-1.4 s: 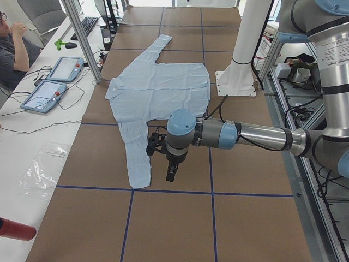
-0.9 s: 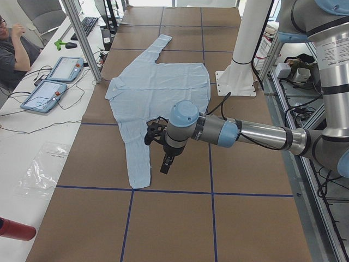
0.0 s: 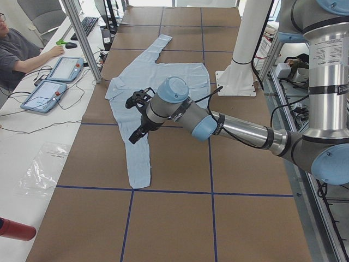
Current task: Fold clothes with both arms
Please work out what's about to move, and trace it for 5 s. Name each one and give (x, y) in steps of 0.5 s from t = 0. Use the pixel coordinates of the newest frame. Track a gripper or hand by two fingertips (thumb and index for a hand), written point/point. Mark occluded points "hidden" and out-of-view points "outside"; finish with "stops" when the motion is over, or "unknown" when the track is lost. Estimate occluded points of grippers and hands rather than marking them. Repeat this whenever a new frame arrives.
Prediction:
robot's right gripper: outside (165, 6)/(164, 2) (158, 23)/(159, 20) (159, 34)/(160, 31) (161, 37)/(161, 34) (161, 38)/(162, 35) (162, 37)/(162, 37) (160, 36)/(160, 36) (153, 34)/(153, 34) (143, 45)/(143, 45) (139, 54)/(139, 54)

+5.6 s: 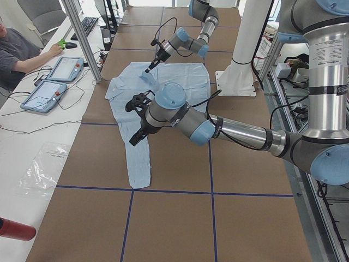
person's hand: (59, 45)/(63, 48) (58, 45)/(62, 48) (57, 44)/(61, 48) (65, 48)/(71, 51) (74, 51)/(81, 55) (72, 51)/(79, 55) (73, 51)/(80, 55) (71, 50)/(77, 54) stops
robot's left gripper: (134, 143)/(149, 130) (134, 144)/(149, 131) (134, 145)/(148, 132) (136, 155)/(148, 140) (137, 170)/(145, 154) (143, 178)/(148, 164) (145, 184)/(149, 171) (145, 186)/(149, 174) (145, 186)/(148, 174) (147, 186)/(150, 175) (148, 186)/(151, 176)
robot's right gripper: (146, 73)/(146, 73) (146, 81)/(147, 80) (143, 80)/(147, 75) (135, 63)/(141, 58) (142, 36)/(144, 32) (150, 20)/(150, 16) (152, 18)/(151, 14) stops

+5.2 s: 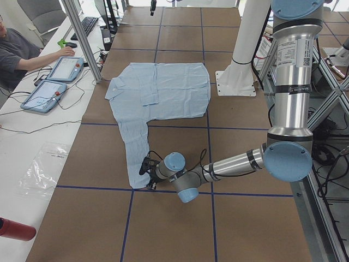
light blue long-sleeved shirt: (153, 102) (153, 102) (153, 101) (154, 99) (155, 98) (156, 95) (158, 93) stops
robot's left gripper: (148, 186)/(151, 177) (148, 183)/(151, 175) (148, 174)/(148, 173) (143, 166)/(144, 165) (135, 137)/(135, 137) (130, 102)/(131, 102) (139, 80)/(139, 79) (152, 73)/(152, 73) (161, 74)/(162, 71) (162, 75)/(166, 65) (170, 79)/(175, 70)
robot's right gripper: (152, 17)/(151, 13) (152, 17)/(152, 13) (153, 17)/(152, 13) (153, 17)/(152, 13) (153, 17)/(152, 13) (153, 17)/(153, 13) (153, 18)/(153, 14) (153, 18)/(153, 14) (153, 18)/(153, 14) (153, 19)/(154, 16) (162, 34)/(163, 30)

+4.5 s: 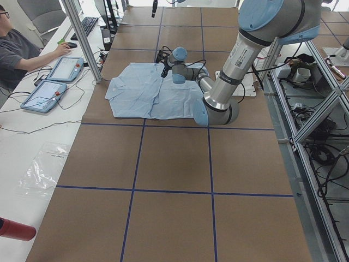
person's hand: (66, 44)/(71, 48) (65, 44)/(70, 49) (64, 45)/(69, 50) (63, 45)/(68, 51) (64, 46)/(68, 52) (64, 47)/(69, 52) (64, 47)/(69, 53) (61, 46)/(67, 53) (62, 47)/(67, 53) (61, 48)/(66, 54) (59, 48)/(63, 54)
robot's left gripper: (162, 75)/(166, 65) (169, 79)/(174, 69) (180, 97)/(184, 86) (196, 110)/(197, 99) (200, 115)/(200, 109) (201, 117)/(201, 111) (202, 116)/(202, 113) (202, 113)/(202, 113) (202, 110)/(202, 110) stops
robot's right gripper: (153, 19)/(154, 15) (161, 33)/(162, 29) (182, 48)/(184, 44) (190, 53)/(192, 48) (191, 53)/(193, 49) (192, 54)/(193, 49) (192, 54)/(193, 49) (194, 55)/(195, 51) (197, 60)/(197, 56) (198, 63)/(199, 59) (200, 65)/(200, 61)

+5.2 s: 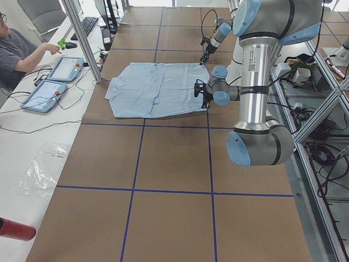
light blue long-sleeved shirt: (159, 90) (159, 90) (159, 89) (160, 86) (165, 85) (172, 85) (170, 86) (168, 87) (166, 89) stops
robot's left gripper: (203, 108)/(203, 108) (203, 108)/(203, 108) (203, 108)/(203, 107) (204, 98)/(204, 98) (217, 76)/(217, 76) (217, 70)/(217, 70) (192, 77)/(192, 77) (170, 84)/(170, 84) (163, 94)/(163, 94) (157, 101)/(157, 101) (150, 108)/(150, 108)
robot's right gripper: (200, 66)/(200, 62) (200, 66)/(201, 63) (201, 65)/(201, 65) (200, 60)/(200, 60) (208, 40)/(208, 39) (206, 33)/(206, 33) (187, 34)/(187, 34) (170, 41)/(170, 41) (160, 52)/(160, 52) (154, 57)/(154, 57) (152, 58)/(152, 58)

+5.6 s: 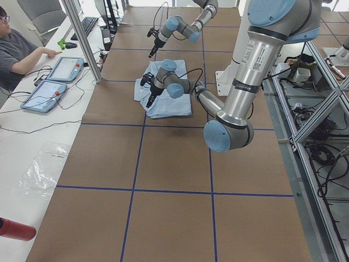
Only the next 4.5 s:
light blue long-sleeved shirt: (164, 90) (164, 90) (164, 90) (164, 90) (164, 90) (164, 90) (164, 90) (162, 91) (155, 97) (151, 100)
robot's left gripper: (148, 107)/(150, 103) (153, 107)/(158, 97) (169, 114)/(172, 103) (182, 113)/(184, 102) (186, 116)/(187, 105) (187, 115)/(188, 106) (188, 109)/(188, 109) (180, 113)/(180, 113) (147, 122)/(147, 122) (112, 113)/(112, 113)

